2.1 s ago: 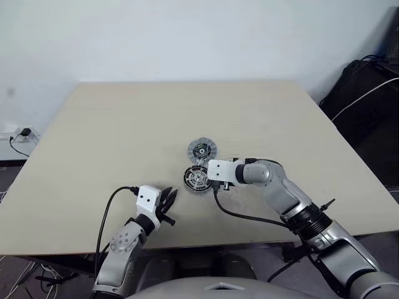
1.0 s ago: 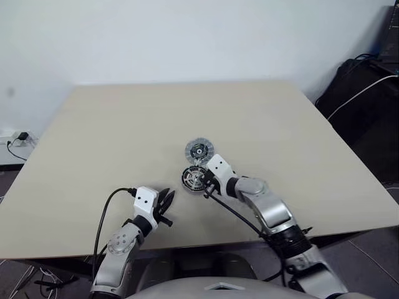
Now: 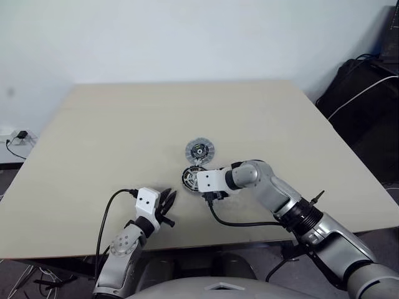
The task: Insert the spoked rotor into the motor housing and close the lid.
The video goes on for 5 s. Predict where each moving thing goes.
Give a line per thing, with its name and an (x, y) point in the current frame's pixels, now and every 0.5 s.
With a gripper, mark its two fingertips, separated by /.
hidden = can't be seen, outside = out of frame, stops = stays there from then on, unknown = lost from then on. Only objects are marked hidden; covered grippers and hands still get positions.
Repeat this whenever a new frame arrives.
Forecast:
spoked rotor: (195, 178) (199, 178) (203, 178) (209, 184) (207, 187) (205, 188) (203, 188) (201, 187) (204, 188) (205, 188) hidden
round motor housing: (195, 180) (199, 180) (203, 180) (209, 186) (207, 189) (205, 189) (203, 190) (201, 189) (205, 189) stops
round gray motor lid: (199, 151) (209, 153) (218, 156) (235, 170) (235, 178) (233, 179) (231, 179) (228, 178) (218, 180) (212, 186) (207, 187)
right gripper: (201, 186)/(201, 183) (203, 186)/(204, 183) (205, 186)/(206, 183) (204, 184)/(206, 181) (197, 180)/(200, 178) (176, 167)/(180, 167) (225, 154)/(234, 149) (252, 177)/(266, 164) (220, 176)/(228, 166) (203, 184)/(207, 172) (198, 179)/(204, 170)

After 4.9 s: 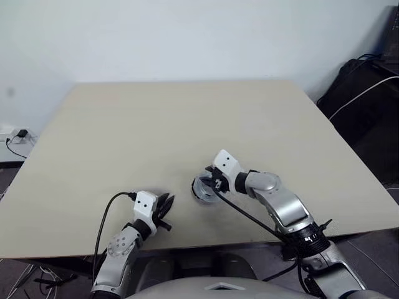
left gripper: (170, 193)/(175, 196) (169, 194)/(175, 196) (170, 192)/(175, 194) (168, 190)/(173, 193) (167, 189)/(172, 191) (167, 186)/(172, 189) (170, 181)/(175, 184) (174, 179)/(179, 182) (179, 179)/(184, 181) (186, 176)/(191, 179) (193, 176)/(197, 179)
right gripper: (199, 178)/(205, 168) (195, 184)/(200, 175) (196, 188)/(208, 166) (198, 191)/(208, 170) (199, 193)/(207, 174) stops

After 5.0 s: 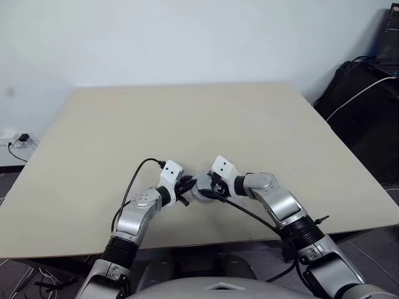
round motor housing: (205, 189) (219, 193) (234, 197) (232, 197) (216, 193) (211, 192) stops
round gray motor lid: (205, 186) (220, 190) (234, 194) (232, 194) (216, 189) (211, 189) stops
left gripper: (193, 176)/(197, 179) (194, 181)/(198, 184) (196, 186)/(200, 188) (197, 184)/(200, 185) (194, 176)/(197, 177) (193, 173)/(196, 174) (199, 181)/(202, 182) (202, 184)/(205, 185) (201, 184)/(204, 185) stops
right gripper: (198, 191)/(207, 174) (212, 195)/(223, 178) (227, 198)/(238, 183) (224, 198)/(236, 182) (208, 194)/(219, 177) (203, 194)/(213, 177) stops

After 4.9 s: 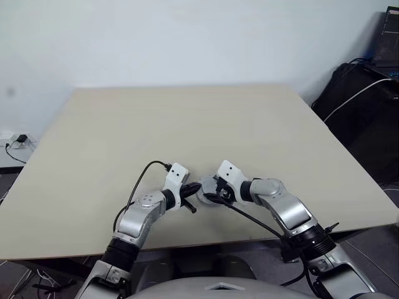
round motor housing: (211, 192) (213, 193) (215, 193) (215, 193) (215, 193) (213, 192) (211, 191) (210, 189) (207, 180) (201, 165) (188, 175)
round gray motor lid: (211, 189) (213, 190) (216, 191) (216, 191) (215, 190) (213, 189) (211, 188) (210, 186) (207, 177) (200, 161) (188, 171)
left gripper: (198, 183)/(201, 184) (200, 183)/(203, 184) (202, 182)/(205, 184) (202, 182)/(206, 184) (201, 182)/(204, 184) (199, 182)/(202, 184) (196, 180)/(199, 182) (184, 178)/(186, 178) (169, 173)/(170, 175) (175, 165)/(178, 176) (181, 163)/(183, 184)
right gripper: (203, 194)/(213, 178) (207, 197)/(218, 179) (221, 198)/(235, 184) (222, 189)/(237, 190) (217, 188)/(224, 195) (213, 190)/(217, 197) (214, 191)/(218, 197) (215, 189)/(218, 196) (214, 180)/(217, 189) (208, 165)/(212, 177) (196, 175)/(200, 186)

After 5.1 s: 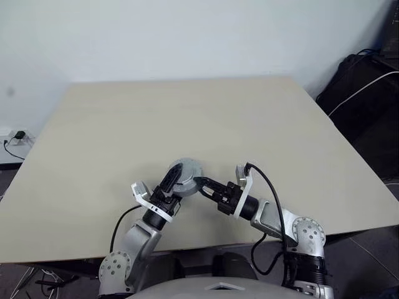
round motor housing: (185, 178) (174, 173) (163, 167) (157, 158) (160, 158) (158, 162) stops
round gray motor lid: (185, 174) (174, 169) (163, 164) (156, 154) (159, 155) (158, 159) stops
left gripper: (182, 163)/(184, 185) (173, 160)/(174, 178) (164, 157)/(165, 171) (157, 148)/(158, 160) (159, 152)/(161, 162) (154, 169)/(159, 170) (131, 176)/(149, 174) (121, 176)/(149, 174) (125, 176)/(153, 175) stops
right gripper: (193, 178)/(198, 189) (204, 185)/(217, 185) (215, 191)/(235, 181) (216, 185)/(238, 173) (217, 185)/(240, 174) (218, 189)/(240, 180) (229, 182)/(253, 177) (244, 178)/(271, 178) (248, 178)/(275, 180) (246, 178)/(273, 179) (244, 178)/(272, 179)

